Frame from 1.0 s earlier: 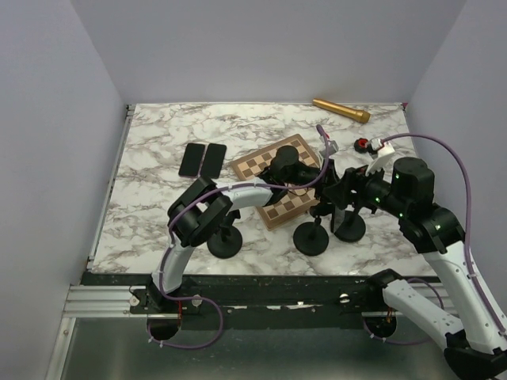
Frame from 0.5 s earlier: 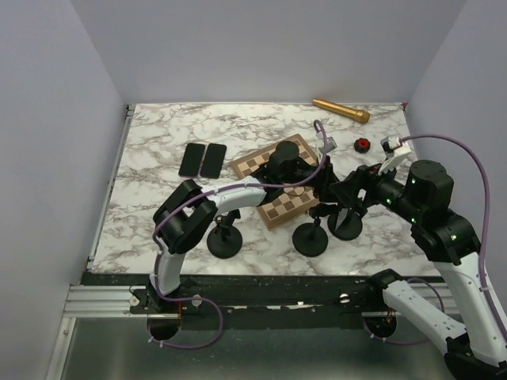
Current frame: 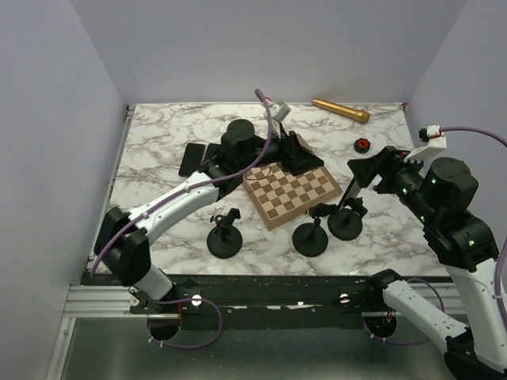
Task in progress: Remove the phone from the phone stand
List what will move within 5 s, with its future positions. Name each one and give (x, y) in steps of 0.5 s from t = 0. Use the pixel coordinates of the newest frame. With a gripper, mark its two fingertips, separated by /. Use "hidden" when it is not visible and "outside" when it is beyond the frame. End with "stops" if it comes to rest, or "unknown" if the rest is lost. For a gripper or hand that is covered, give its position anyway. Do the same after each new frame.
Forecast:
black smartphone: (349, 191) (336, 174) (335, 173) (335, 171) (336, 170) (337, 170) (317, 166) (220, 138) (170, 149) (163, 155) (167, 158)
robot's left gripper: (313, 153)/(324, 162) (294, 165)/(310, 179) (319, 170)/(328, 177) (329, 177)/(330, 178) (330, 177)/(332, 178) (332, 179)/(332, 179) (308, 178)/(308, 178) (222, 147)/(222, 147) (166, 150)/(166, 150) (163, 152)/(163, 152) (169, 159)/(169, 159)
robot's right gripper: (350, 160)/(371, 161) (341, 144)/(359, 153) (335, 147)/(351, 157) (334, 148)/(349, 158) (336, 149)/(350, 159) (335, 149)/(349, 159) (335, 149)/(355, 157) (346, 150)/(368, 157) (349, 155)/(372, 162) stops

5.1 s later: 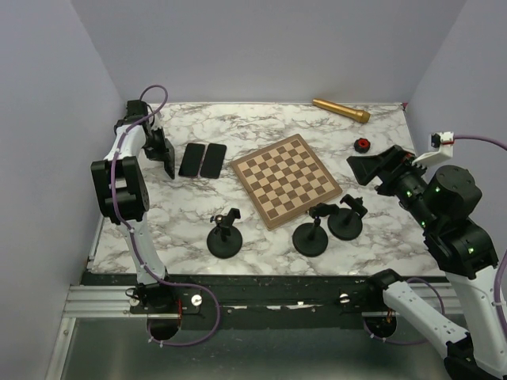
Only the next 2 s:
robot's left gripper: (169, 159)/(170, 159) (164, 161)/(173, 158) (147, 151)/(168, 144) (164, 122)/(192, 121) (164, 127)/(196, 142)
robot's right gripper: (349, 157)/(371, 164) (346, 159)/(367, 166) (343, 158)/(366, 165) (358, 151)/(384, 161) (394, 151)/(422, 164)

